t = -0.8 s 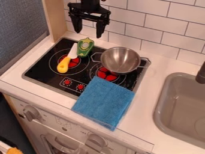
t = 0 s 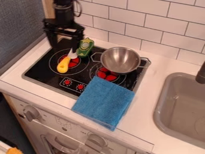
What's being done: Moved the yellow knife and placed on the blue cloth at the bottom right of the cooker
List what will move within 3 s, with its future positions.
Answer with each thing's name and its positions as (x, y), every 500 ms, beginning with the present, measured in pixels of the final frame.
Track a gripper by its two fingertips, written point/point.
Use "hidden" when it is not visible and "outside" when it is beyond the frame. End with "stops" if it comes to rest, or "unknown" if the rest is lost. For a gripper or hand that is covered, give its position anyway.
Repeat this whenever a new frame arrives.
yellow-handled toy knife: (68, 59) (68, 59) (66, 58) (65, 58) (55, 36) (71, 61) (87, 86)
black robot gripper: (54, 47)/(75, 52) (51, 59)/(71, 64) (52, 67)/(68, 71) (51, 68)/(66, 72) (39, 48)/(55, 52) (53, 73)/(69, 78) (67, 98)/(83, 105)

